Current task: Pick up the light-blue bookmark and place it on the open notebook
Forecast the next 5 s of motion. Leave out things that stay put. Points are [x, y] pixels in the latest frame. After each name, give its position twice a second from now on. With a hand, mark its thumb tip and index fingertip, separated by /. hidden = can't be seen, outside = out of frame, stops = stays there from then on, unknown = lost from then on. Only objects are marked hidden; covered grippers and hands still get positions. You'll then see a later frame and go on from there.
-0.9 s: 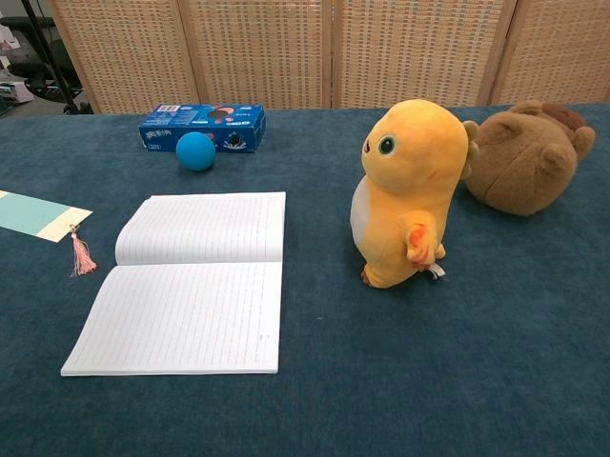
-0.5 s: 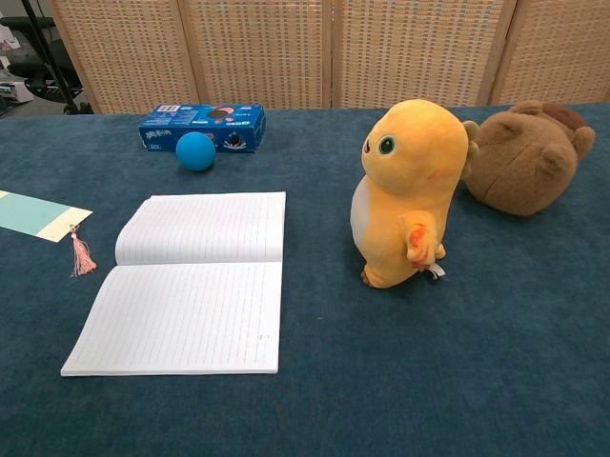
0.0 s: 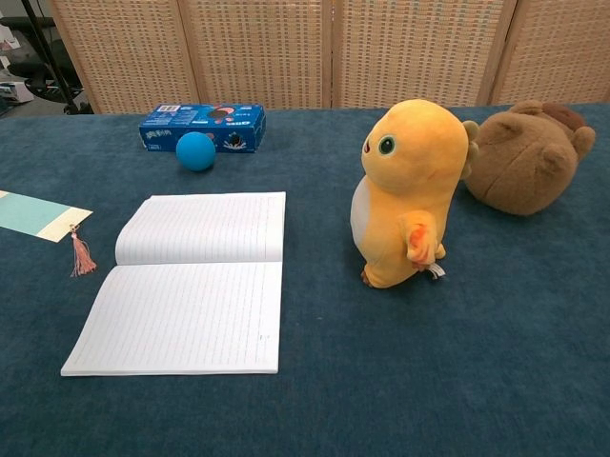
light-blue bookmark with pink tassel: [22, 213] [22, 213] [22, 213] [22, 213] [20, 212] [20, 201] [61, 178] [159, 167] [192, 227] [201, 262] [197, 275]
five-fingered robot hand: outside [0, 202]/[33, 164] [2, 224]/[39, 185] [6, 230]/[42, 193] [8, 232]/[42, 197] [8, 222]/[41, 186] [49, 202]/[86, 156] [137, 200]/[171, 144] [177, 258]/[203, 205] [194, 292]/[212, 240] [188, 288]/[208, 223]

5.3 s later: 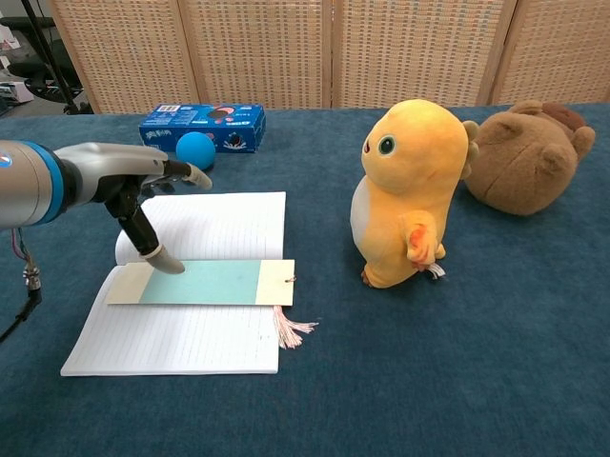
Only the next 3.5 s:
light-blue bookmark with pink tassel: [200, 283] [200, 283] [200, 283] [200, 283] [194, 283] [189, 283] stops
five-fingered robot hand: [183, 270]/[211, 187] [166, 159]/[251, 145] [121, 272]/[210, 273] [137, 279]/[218, 280] [135, 288]/[213, 289] [130, 288]/[207, 289] [124, 275]/[203, 275] [114, 252]/[199, 252]

